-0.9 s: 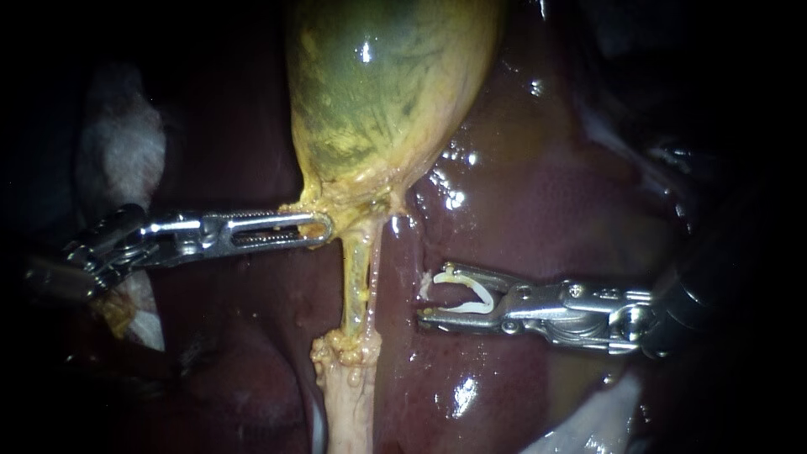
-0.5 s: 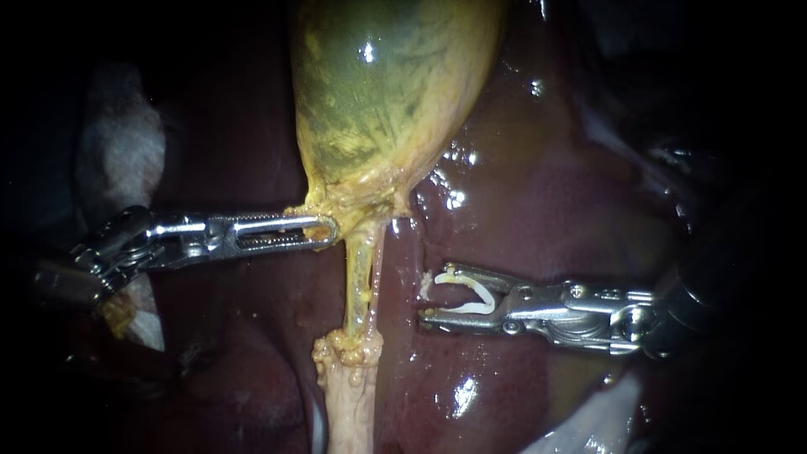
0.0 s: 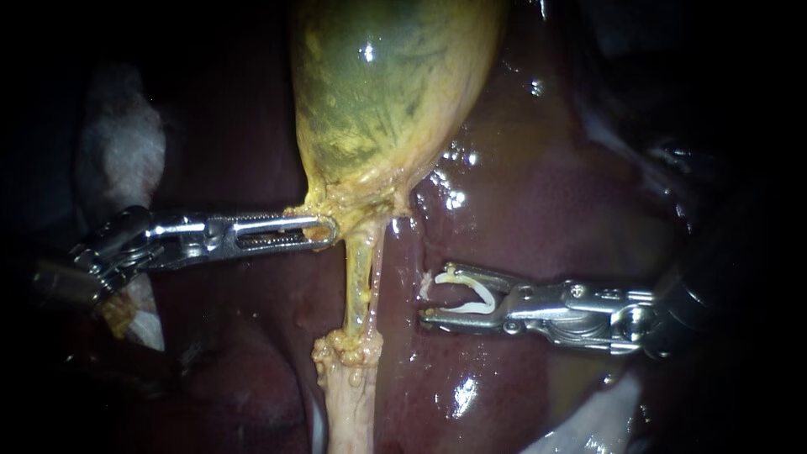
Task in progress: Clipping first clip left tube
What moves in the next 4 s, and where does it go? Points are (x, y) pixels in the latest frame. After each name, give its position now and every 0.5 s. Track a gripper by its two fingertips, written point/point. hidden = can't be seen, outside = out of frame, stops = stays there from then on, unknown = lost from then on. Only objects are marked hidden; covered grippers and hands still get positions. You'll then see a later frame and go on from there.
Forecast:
white surgical clip: (465, 293) (423, 291) (390, 295) (389, 300) (385, 304) (367, 311) (356, 320) (349, 323) (344, 323)
right gripper: (445, 266)/(419, 315) (405, 266)/(372, 308) (373, 271)/(338, 310) (372, 277)/(340, 316) (369, 282)/(337, 321) (356, 290)/(320, 326) (343, 300)/(308, 338) (330, 308)/(310, 328) (322, 311)/(313, 323)

